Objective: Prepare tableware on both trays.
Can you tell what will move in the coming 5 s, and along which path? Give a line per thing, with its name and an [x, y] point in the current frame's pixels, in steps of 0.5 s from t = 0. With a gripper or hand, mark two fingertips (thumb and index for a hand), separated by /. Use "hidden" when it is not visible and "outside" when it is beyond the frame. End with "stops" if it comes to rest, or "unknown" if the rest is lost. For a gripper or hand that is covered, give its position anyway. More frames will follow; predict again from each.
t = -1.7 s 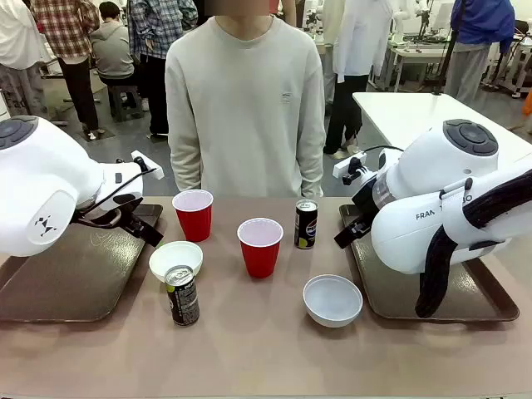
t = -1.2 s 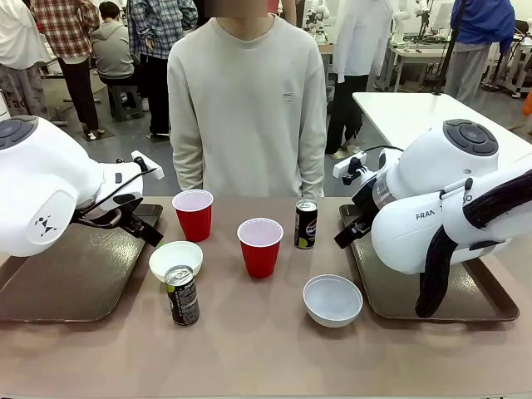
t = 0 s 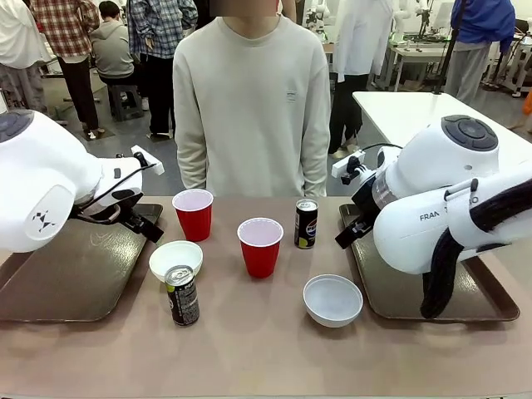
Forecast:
red plastic cup: [260, 247] [260, 247] [260, 247] [260, 247] [260, 247] [260, 247] [260, 247] [260, 247] [260, 247] [260, 247] [253, 122]
hand on the right: outside outside outside outside outside outside outside [287, 165]/[285, 181] [235, 188]/[249, 199] [244, 221]/[273, 248] [258, 104]/[235, 136]
robot's left gripper: [159, 239]/[132, 221] [110, 246]/[85, 226] [106, 252]/[83, 232] [71, 219]/[61, 232] outside outside outside outside outside [1, 220]/outside [105, 210]/[74, 207]
robot's right gripper: [368, 223]/[341, 244] [418, 242]/[387, 267] [430, 252]/[400, 277] [447, 251]/[427, 236] [503, 252]/[503, 217] [501, 263]/[495, 229] [506, 263]/[500, 229] stops

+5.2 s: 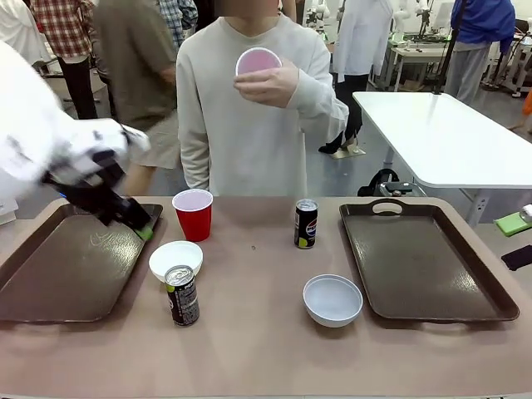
red plastic cup: [258, 70] [301, 121] [389, 188] [435, 221] stops
red plastic cup: [194, 214] [194, 214] [194, 214] [194, 214] [194, 214] [194, 214] [194, 214] [194, 214] [194, 214] [194, 214] [160, 207]
white bowl: [176, 262] [176, 262] [176, 262] [176, 262] [176, 262] [176, 262] [177, 261] [176, 261] [160, 254] [146, 243] [119, 231]
hand on the left: outside outside outside outside outside outside outside outside [193, 174]/[189, 180] [206, 193]/[179, 199] [182, 202]/[143, 203]
hand on the right: [274, 57]/[234, 79] [307, 96]/[307, 124] [379, 174]/[410, 177] [409, 213]/[444, 201] [378, 183]/[389, 179] outside outside outside outside outside outside
robot's left gripper: [145, 234]/[111, 222] [164, 272]/[130, 259] [170, 268]/[136, 254] [176, 260]/[143, 248] [185, 254]/[153, 246] [176, 252]/[156, 247] [165, 257]/[161, 256] [162, 255]/[161, 255] [140, 257]/[138, 257] [121, 237]/[119, 237] [99, 230]/[97, 230]

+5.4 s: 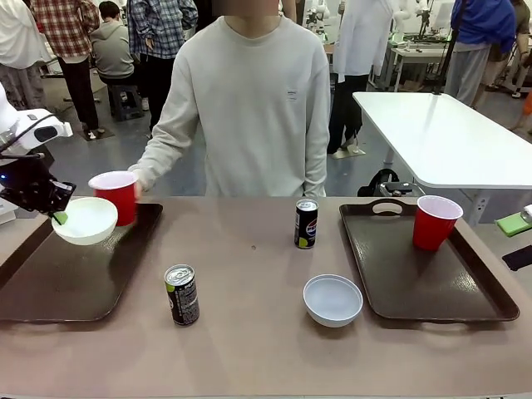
red plastic cup: [116, 198] [98, 219] stops
white bowl: [85, 221] [57, 244] [49, 242] [70, 253] [95, 265] stops
black Pepsi can: [182, 295] [182, 295] [182, 295] [182, 295] [182, 295] [182, 295] [182, 295] [182, 295] [182, 295] [182, 295] [185, 275]
hand on the left: [138, 197]/[104, 193] [111, 204]/[89, 203] [94, 180]/[88, 186] outside outside outside outside outside outside outside outside
hand on the right: outside outside outside outside outside outside outside outside [258, 173]/[253, 190] [211, 229]/[214, 260] [189, 246]/[190, 284]
robot's left gripper: [63, 222]/[61, 222] [26, 238]/[24, 238] [22, 238]/[20, 238] [48, 256]/[46, 256] [80, 264]/[76, 265] [92, 268]/[62, 268] [90, 258]/[52, 257] [68, 238]/[26, 235] [54, 230]/[10, 226] [56, 233]/[13, 228] [99, 216]/[66, 217]

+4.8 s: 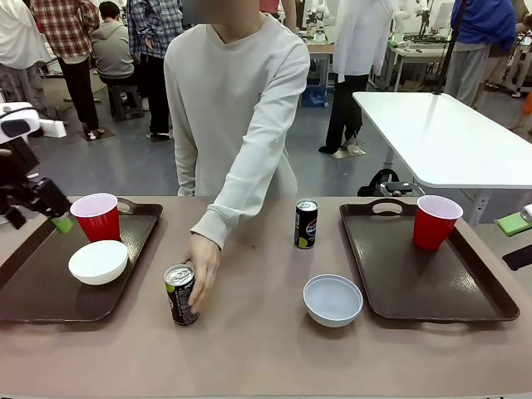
black Pepsi can: [182, 295] [190, 246] [221, 129] [235, 78] [236, 80] hidden [387, 228] [387, 227] [387, 227] hidden hidden
hand on the right: [184, 263]/[190, 303] [197, 220]/[190, 256] [232, 120]/[205, 133] [247, 69]/[214, 75] [248, 70]/[214, 76] outside [372, 216]/[399, 212] [366, 205]/[393, 199] outside outside outside
robot's left gripper: [70, 230]/[29, 226] [94, 184]/[82, 204] outside/[6, 210] outside stops
robot's right gripper: [507, 263]/[500, 229] [515, 246]/[496, 218] [478, 259]/[426, 255] [413, 242]/[363, 237] [416, 241]/[365, 237] [381, 242]/[332, 237] [457, 248]/[394, 249] [496, 281]/[427, 284] [465, 277]/[402, 278] [407, 269]/[355, 272] [378, 270]/[333, 273]

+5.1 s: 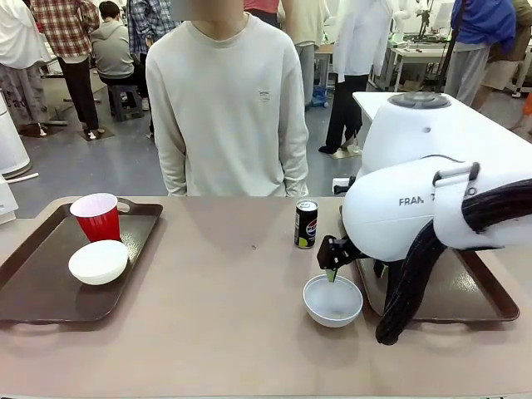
pale blue bowl: [332, 301] [332, 301] [332, 301] [332, 301] [332, 301] [333, 300] [334, 293] [332, 287] [331, 281] [337, 272] [375, 251]
black Pepsi can: [306, 224] [306, 224] [306, 224] [306, 224] [284, 199] [250, 153] [228, 102] [194, 140] [161, 178] [134, 208] [134, 208]
hand on the left: outside outside [219, 190]/[215, 201] [272, 201]/[280, 219] [275, 191]/[293, 210] [238, 146]/[263, 161] [215, 98]/[241, 104] [192, 138]/[198, 140] [169, 179]/[154, 175] [150, 211]/[119, 204] outside
robot's right gripper: [376, 274]/[332, 277] [373, 282]/[330, 286] [374, 285]/[332, 289] [370, 285]/[335, 288] [358, 287]/[343, 288] [356, 287]/[355, 287] [357, 288]/[357, 288] [340, 274]/[339, 274] [363, 256]/[362, 256] [360, 261]/[359, 261] [400, 216]/[400, 216]

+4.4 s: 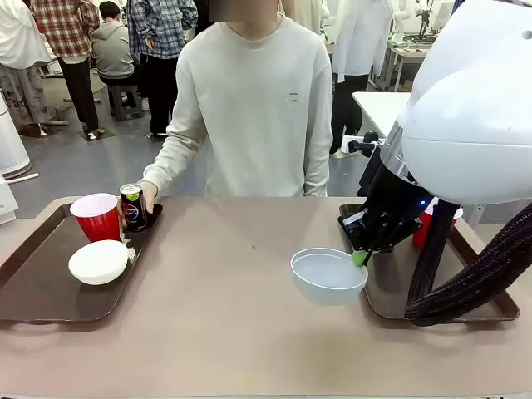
pale blue bowl: [329, 276] [368, 255] [406, 234] [417, 236] [416, 242] [411, 251] [410, 262] [412, 268] stops
robot's right gripper: [359, 262]/[359, 262] [388, 225]/[387, 225] [434, 214]/[433, 214] [440, 230]/[440, 231] [440, 228]/[440, 228] [433, 238]/[432, 239] [430, 252]/[430, 252] [441, 250]/[421, 254] [460, 231]/[426, 241] [488, 228]/[448, 239] [488, 229]/[448, 241]

